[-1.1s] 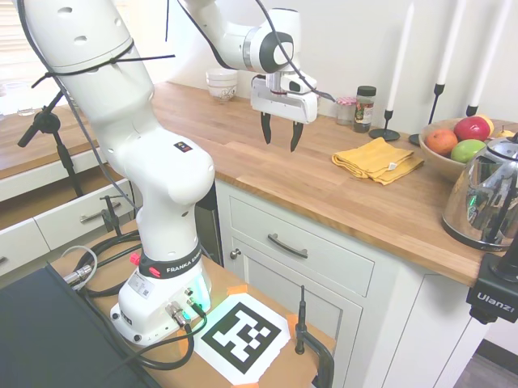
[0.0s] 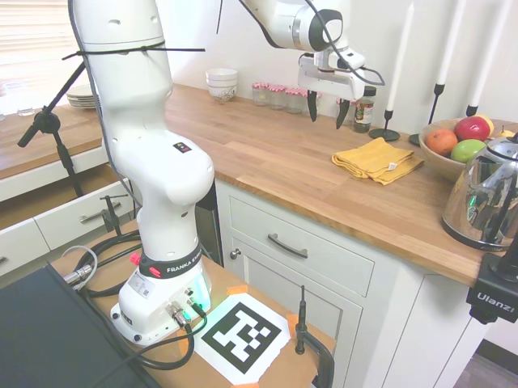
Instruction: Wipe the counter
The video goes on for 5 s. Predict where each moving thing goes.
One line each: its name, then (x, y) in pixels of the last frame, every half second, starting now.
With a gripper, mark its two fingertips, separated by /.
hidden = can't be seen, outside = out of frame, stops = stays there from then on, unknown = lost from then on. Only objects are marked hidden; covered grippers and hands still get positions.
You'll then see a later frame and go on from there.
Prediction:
yellow cloth: (377, 161) (377, 161) (377, 161) (377, 161) (377, 161) (377, 161) (377, 161) (377, 162) (370, 159) (351, 151) (316, 141)
gripper: (339, 125)/(317, 118) (374, 132)/(352, 123) (387, 141)/(364, 131) (383, 152)/(361, 141) (377, 165)/(356, 154) (378, 166)/(357, 155) (377, 167)/(363, 159) (372, 166)/(365, 161) (368, 163)/(367, 163) (342, 152)/(341, 152) (310, 142)/(309, 141)

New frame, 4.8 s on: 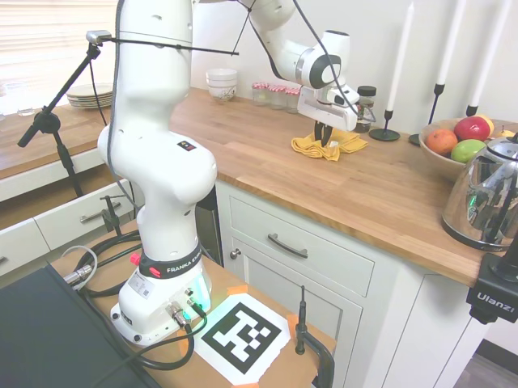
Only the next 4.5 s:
yellow cloth: (328, 144) (298, 136) (278, 133) (273, 132) (285, 134) (310, 141) (335, 149) (356, 156) stops
gripper: (321, 145)/(321, 145) (293, 138)/(292, 138) (275, 134)/(275, 134) (266, 133)/(266, 133) (277, 135)/(277, 135) (316, 144)/(316, 144) (337, 152)/(337, 152) (351, 159)/(350, 158) stops

